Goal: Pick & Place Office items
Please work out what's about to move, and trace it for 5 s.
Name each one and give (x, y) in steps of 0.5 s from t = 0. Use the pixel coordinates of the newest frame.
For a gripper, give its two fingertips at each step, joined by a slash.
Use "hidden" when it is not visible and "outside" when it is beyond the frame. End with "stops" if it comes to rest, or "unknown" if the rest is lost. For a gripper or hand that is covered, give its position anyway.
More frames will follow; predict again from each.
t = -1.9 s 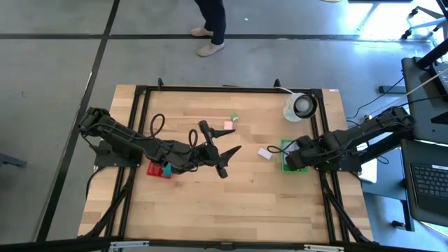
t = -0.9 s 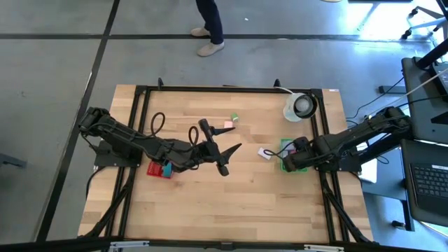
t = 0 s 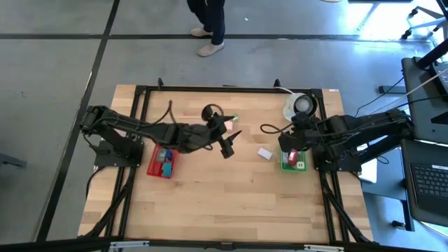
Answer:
pink pencil sharpener: (228, 125) (228, 125) (228, 125) (228, 125) (228, 125) (228, 114) (227, 100) (227, 88) (227, 89) (228, 91) (233, 96)
robot's left gripper: (234, 117)/(241, 130) (230, 116)/(233, 129) (227, 119)/(228, 131) (227, 120)/(227, 131) (228, 121)/(228, 130) (229, 122)/(229, 130) (232, 105)/(234, 113) (224, 83)/(228, 92) (226, 83)/(229, 93) (225, 84)/(229, 95) (231, 91)/(234, 102)
robot's right gripper: (281, 135)/(292, 129) (279, 123)/(290, 118) (271, 116)/(282, 110) (267, 115)/(278, 110) (264, 119)/(274, 114) (264, 119)/(274, 114) (265, 118)/(275, 113) (258, 114)/(267, 108) (247, 108)/(253, 103) (243, 104)/(248, 100) (238, 98)/(241, 94)

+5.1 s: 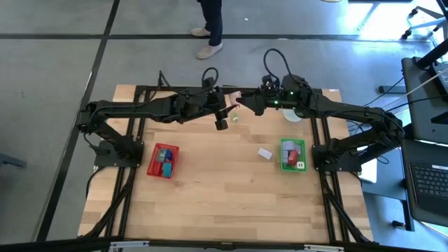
robot's left gripper: (233, 93)/(236, 103) (238, 94)/(241, 105) (239, 94)/(242, 106) (239, 93)/(243, 108) (230, 83)/(237, 97) (226, 79)/(234, 92) (226, 78)/(234, 91) (225, 79)/(233, 92) (224, 80)/(233, 92) stops
robot's right gripper: (236, 99)/(239, 95) (234, 100)/(237, 97) (235, 100)/(236, 99) (242, 101)/(244, 100) (265, 113)/(268, 112) (284, 127)/(288, 125) (288, 140)/(292, 138) (291, 150)/(295, 148) (292, 152)/(296, 150) stops

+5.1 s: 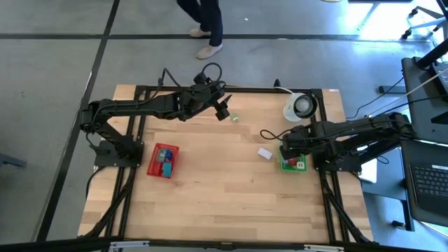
robot's left gripper: (223, 82)/(231, 95) (223, 82)/(231, 95) (223, 82)/(231, 95) (223, 82)/(231, 95) (223, 82)/(231, 95) (226, 94)/(233, 106) (225, 108)/(231, 120) (217, 114)/(221, 126) (187, 120)/(191, 132) (181, 112)/(185, 124) (179, 106)/(184, 118)
robot's right gripper: (294, 153)/(299, 151) (297, 153)/(302, 151) (294, 154)/(304, 150) (285, 146)/(295, 142) (283, 146)/(292, 142) (278, 142)/(288, 138) (274, 130)/(283, 124) (258, 121)/(267, 117) (231, 122)/(240, 118) stops

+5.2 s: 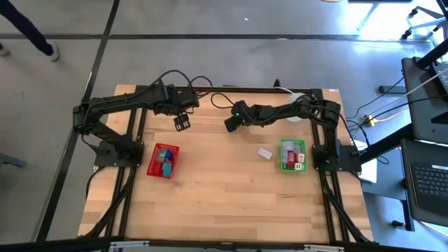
small green and white item: hidden (238, 110) (264, 106) hidden hidden hidden hidden hidden hidden (299, 146) (299, 146)
robot's left gripper: (178, 104)/(183, 115) (179, 98)/(185, 110) (191, 92)/(198, 103) (196, 89)/(206, 97) (196, 90)/(206, 97) (197, 91)/(207, 98) (197, 91)/(207, 98) (197, 91)/(207, 98) (197, 92)/(207, 99) (202, 100)/(211, 107) (205, 108)/(213, 116)
robot's right gripper: (233, 120)/(237, 118) (235, 115)/(239, 113) (260, 109)/(265, 106) (290, 130)/(296, 127) (299, 144)/(305, 142) (296, 148)/(302, 146) (296, 149)/(302, 148) (294, 150)/(304, 146) (279, 138)/(290, 133) (263, 146)/(272, 138) (261, 157)/(267, 148)

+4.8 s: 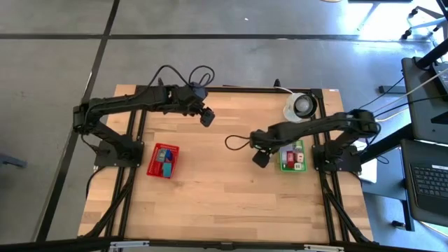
small white box: hidden hidden (265, 153) hidden (237, 97) (234, 84) (232, 78) (231, 79) (230, 79) (228, 85) (206, 123)
robot's left gripper: (204, 105)/(212, 112) (206, 110)/(214, 118) (206, 110)/(214, 118) (206, 110)/(214, 118) (205, 108)/(213, 116) (215, 86)/(223, 98) (224, 79)/(234, 91) (226, 80)/(233, 90) (227, 82)/(229, 85) (228, 85)/(230, 88) (213, 119)/(215, 122)
robot's right gripper: (261, 156)/(268, 147) (258, 158)/(263, 148) (260, 155)/(263, 150) (248, 142)/(251, 137) (233, 104)/(237, 98) (231, 80)/(237, 74) (227, 79)/(232, 73) (224, 82)/(228, 76) (224, 81)/(229, 75) (227, 88)/(236, 75) (252, 114)/(260, 101)

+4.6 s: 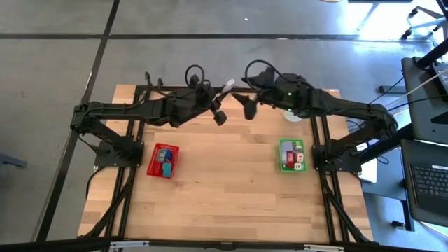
small white box: (227, 87) (200, 132) hidden hidden (161, 167) stops
robot's left gripper: (227, 87)/(229, 90) (203, 130)/(204, 132) (165, 161)/(167, 163) (160, 163)/(163, 165) (157, 165)/(165, 169) (175, 164)/(180, 171) (183, 160)/(186, 168) (190, 154)/(191, 164) (176, 158)/(175, 170) (158, 157)/(158, 169) (159, 158)/(159, 168)
robot's right gripper: (231, 93)/(240, 79) (254, 115)/(263, 103) (255, 116)/(263, 103) (254, 115)/(262, 103) (254, 116)/(262, 103) (265, 108)/(276, 96) (259, 121)/(265, 107) (258, 118)/(265, 103) (261, 118)/(268, 104) (280, 123)/(283, 107) (272, 142)/(270, 128)

